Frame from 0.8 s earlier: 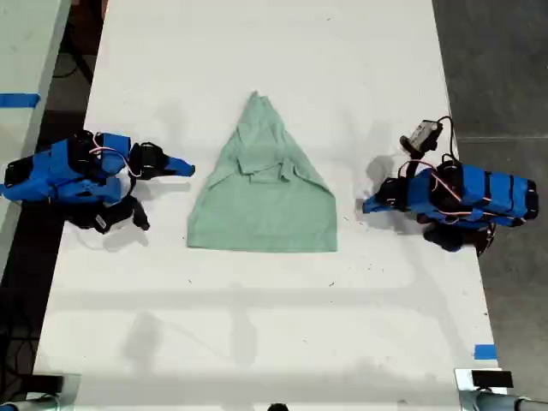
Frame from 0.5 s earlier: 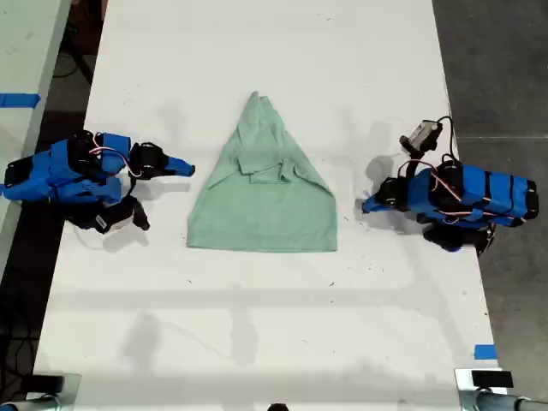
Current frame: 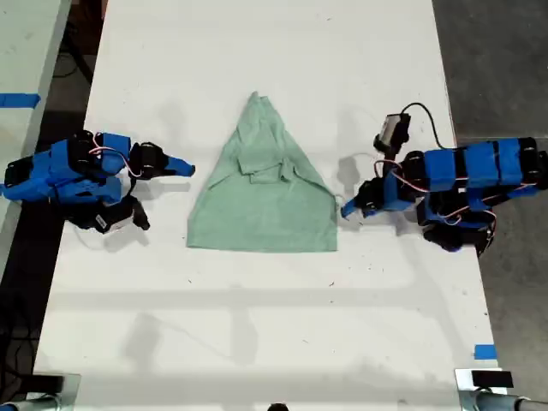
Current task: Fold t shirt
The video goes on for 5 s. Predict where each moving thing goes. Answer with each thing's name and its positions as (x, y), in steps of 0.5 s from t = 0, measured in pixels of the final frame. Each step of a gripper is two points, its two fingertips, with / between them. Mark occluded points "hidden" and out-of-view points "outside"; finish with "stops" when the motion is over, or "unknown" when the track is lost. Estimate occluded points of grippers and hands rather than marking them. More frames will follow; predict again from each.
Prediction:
robot's right gripper: (361, 210)/(374, 213) (335, 217)/(350, 218) (310, 205)/(311, 205) (265, 207)/(270, 206) (296, 199)/(297, 199) (351, 210)/(352, 210) (360, 205)/(360, 205) stops

